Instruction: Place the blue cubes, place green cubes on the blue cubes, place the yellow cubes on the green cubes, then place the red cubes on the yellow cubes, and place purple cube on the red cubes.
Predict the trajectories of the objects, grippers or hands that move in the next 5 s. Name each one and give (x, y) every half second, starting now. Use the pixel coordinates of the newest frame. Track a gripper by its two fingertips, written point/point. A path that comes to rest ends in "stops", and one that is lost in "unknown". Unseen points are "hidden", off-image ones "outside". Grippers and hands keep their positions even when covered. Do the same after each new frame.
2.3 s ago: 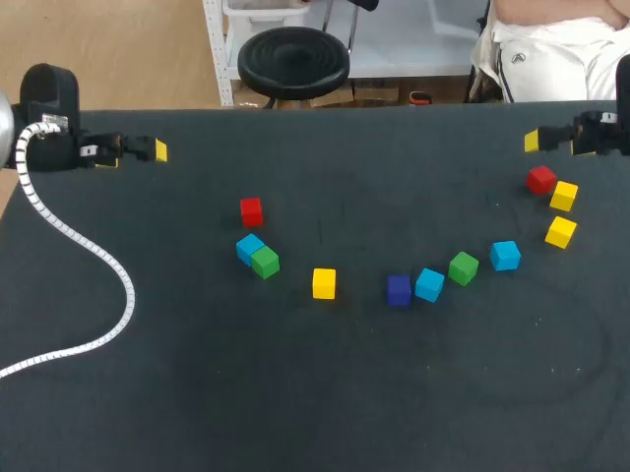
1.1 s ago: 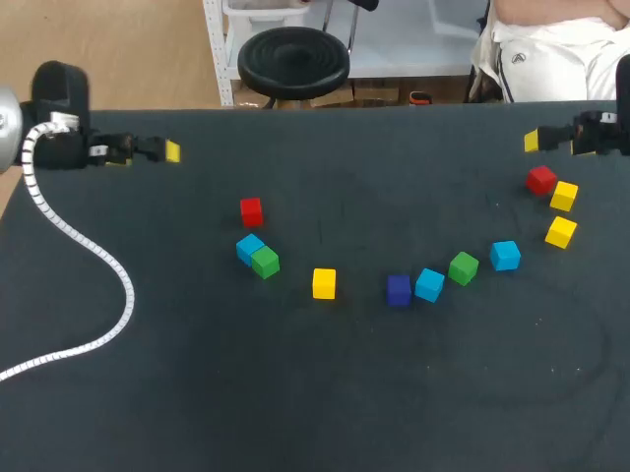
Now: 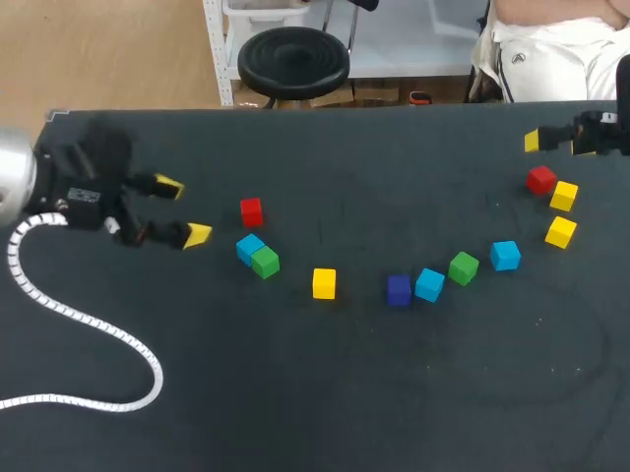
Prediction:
robot's left gripper: (182, 192)/(206, 232) (270, 173)/(274, 228) (285, 165)/(283, 217) (299, 158)/(297, 211) (300, 137)/(297, 182) (281, 128)/(276, 170) (274, 144)/(267, 187) (262, 150)/(257, 195) stops
robot's right gripper: (530, 147)/(574, 150) (530, 147)/(574, 150) (530, 147)/(574, 150) (530, 147)/(574, 150) (530, 147)/(574, 150) (530, 147)/(574, 150) (530, 147)/(574, 150) (530, 147)/(574, 150) (514, 151)/(558, 149) (458, 203)/(497, 178) (447, 217)/(479, 194)

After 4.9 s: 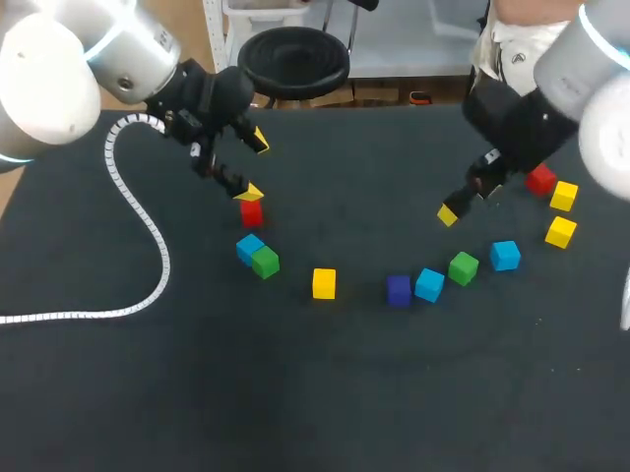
robot's right gripper: (447, 220)/(480, 195) (444, 224)/(472, 200) (425, 272)/(441, 234) (434, 289)/(449, 250) (434, 302)/(444, 259) (443, 309)/(451, 261) (441, 303)/(449, 256) (434, 307)/(441, 261) (432, 303)/(437, 260) (430, 300)/(433, 270) (434, 297)/(435, 271)

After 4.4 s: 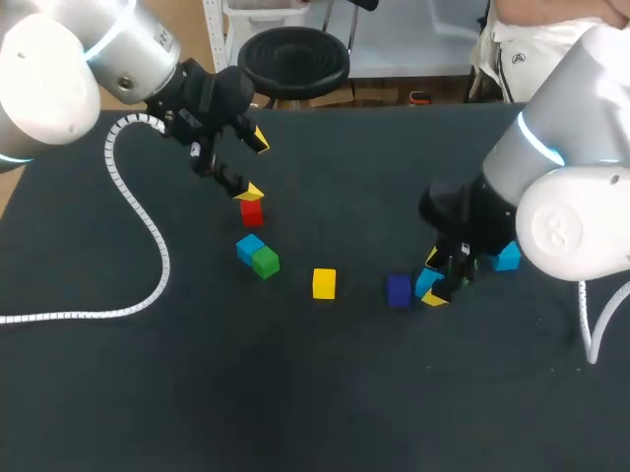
light blue cube: (429, 285) (428, 282) (427, 278) (425, 275) (424, 274) (420, 268) (417, 261) (404, 246) (387, 237) (383, 238) (374, 235)
robot's right gripper: (430, 301)/(433, 267) (431, 294)/(432, 274) (444, 284)/(436, 240) (431, 287)/(423, 247) (432, 289)/(415, 250) (424, 280)/(417, 258) (422, 274)/(420, 260) (408, 258)/(408, 245) (390, 249)/(388, 235) (389, 252)/(387, 237) (379, 245)/(377, 230)

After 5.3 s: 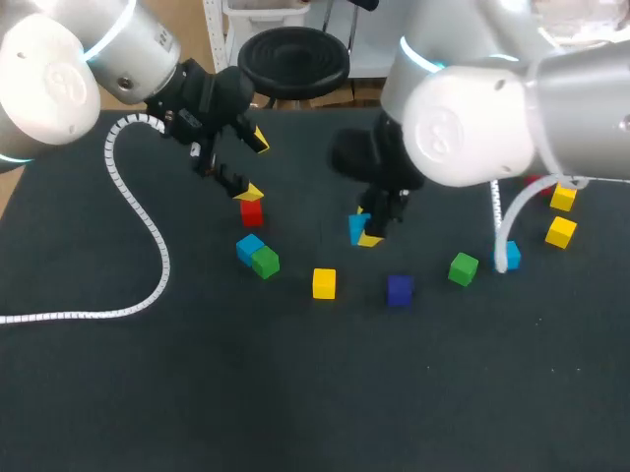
light blue cube: (360, 229) (355, 235) (349, 240) (351, 241) (353, 242) (351, 238) (350, 235) (350, 233) stops
robot's right gripper: (365, 243)/(362, 228) (354, 245)/(352, 231) (353, 253)/(352, 239) (352, 252)/(351, 238) (357, 255)/(355, 241) (355, 250)/(354, 236) (353, 246)/(353, 232) (353, 247)/(352, 234) (351, 245)/(350, 232) (350, 243)/(349, 230) (349, 249)/(348, 231)

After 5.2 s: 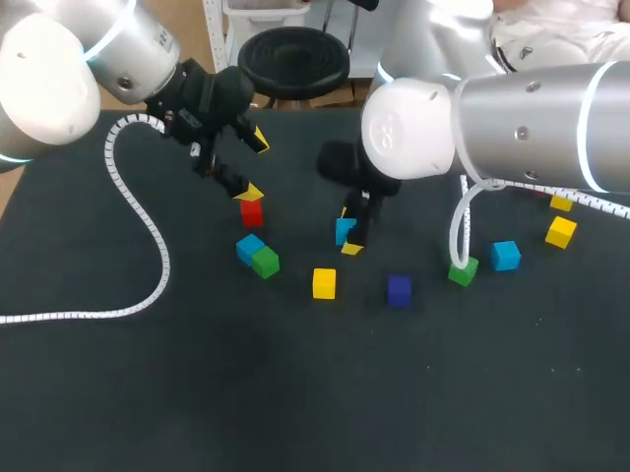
robot's right gripper: (349, 252)/(347, 225) (371, 236)/(365, 198) (399, 245)/(390, 203) (433, 258)/(428, 216) (488, 273)/(486, 230) (490, 275)/(488, 230) (514, 276)/(512, 231) (567, 290)/(549, 239) (549, 288)/(531, 237) (531, 276)/(513, 230) (519, 279)/(500, 237)

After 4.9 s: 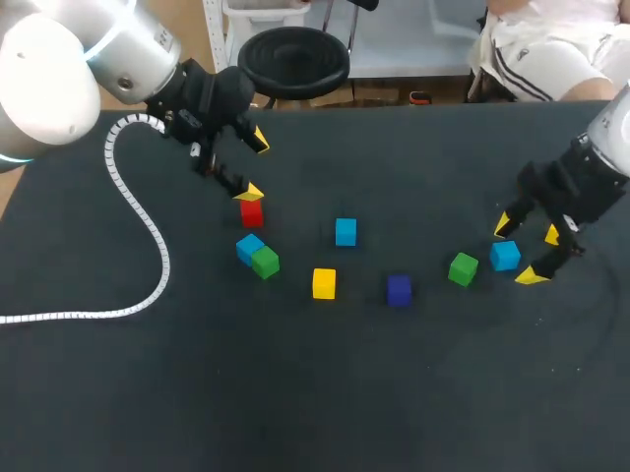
light blue cube: (505, 256) (505, 258) (489, 243) (480, 236) (472, 230) (416, 220) (389, 216) (385, 223) (382, 233) (379, 239) (376, 236)
robot's right gripper: (520, 280)/(501, 237) (513, 264)/(506, 247) (498, 249)/(495, 235) (478, 235)/(476, 221) (478, 235)/(475, 220) (414, 216)/(409, 201) (393, 221)/(388, 208) (393, 221)/(388, 207) (392, 236)/(390, 223) (385, 250)/(383, 237) (382, 235)/(379, 223)

